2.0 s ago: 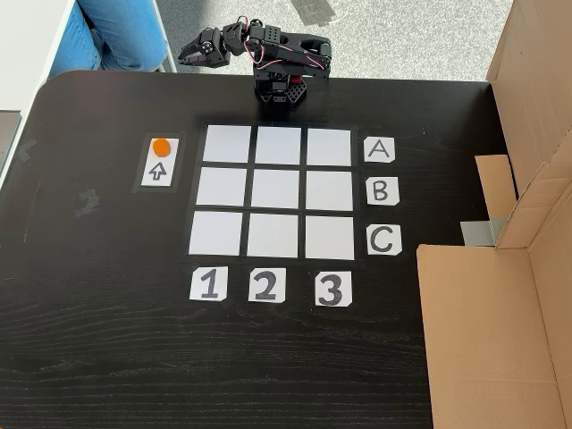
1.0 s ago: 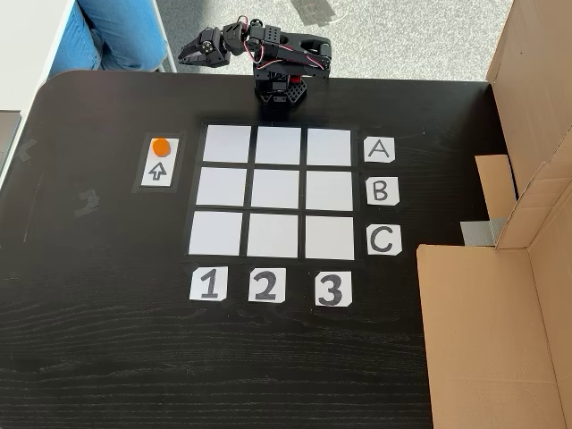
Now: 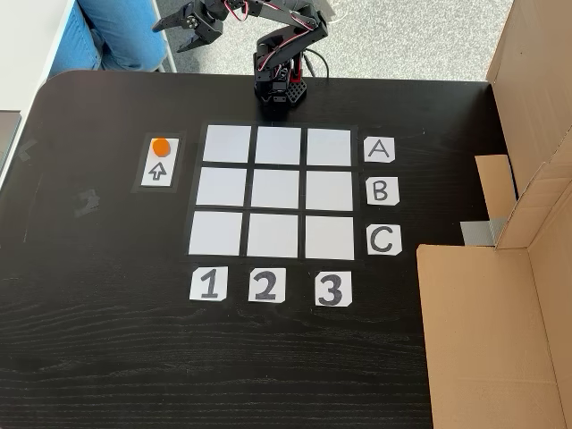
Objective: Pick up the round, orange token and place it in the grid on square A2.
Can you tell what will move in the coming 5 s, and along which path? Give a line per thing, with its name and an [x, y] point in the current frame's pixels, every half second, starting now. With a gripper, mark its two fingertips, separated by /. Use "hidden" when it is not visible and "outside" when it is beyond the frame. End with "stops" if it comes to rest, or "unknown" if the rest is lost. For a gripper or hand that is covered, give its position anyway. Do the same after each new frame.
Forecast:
round orange token: [161, 147] [161, 147] [161, 147] [161, 147] [161, 147] [162, 147] [163, 147] [156, 131] [149, 116] [162, 113] [181, 113]
gripper: [175, 51]/[156, 38] [175, 64]/[145, 53] [171, 90]/[137, 84] [176, 116]/[140, 117] [177, 132]/[142, 136] [179, 145]/[145, 150] [179, 151]/[160, 154] [171, 145]/[161, 146] [156, 123]/[145, 124] [164, 115]/[155, 118] [187, 116]/[183, 122]

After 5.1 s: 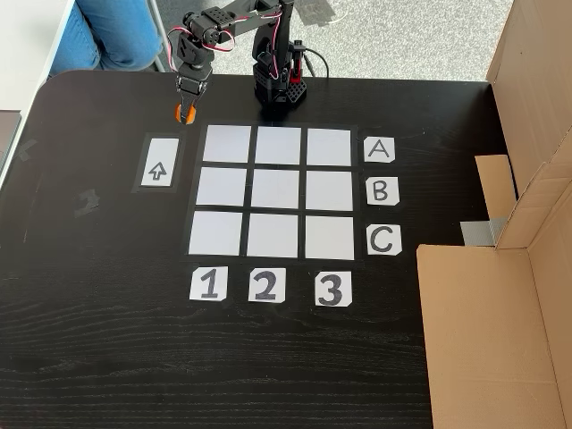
round orange token: [185, 114] [212, 117] [239, 120] [259, 124] [266, 128] [267, 136] stops
gripper: [192, 115]/[189, 122] [215, 117]/[217, 123] [243, 123]/[251, 128] [261, 123]/[270, 127] [263, 127]/[272, 130] [262, 137]/[271, 140] [262, 139]/[272, 142] [260, 139]/[289, 152] [232, 152]/[252, 168] [172, 101]/[169, 92] [140, 27]/[133, 9]

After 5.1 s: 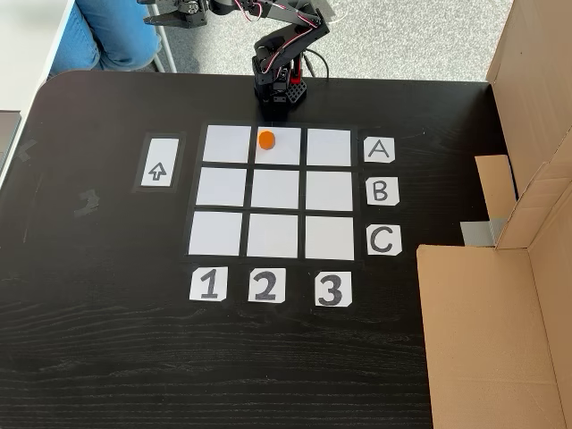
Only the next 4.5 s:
gripper: [143, 22]/[137, 9] [166, 33]/[166, 32] [180, 42]/[180, 42] [185, 52]/[185, 52] stops

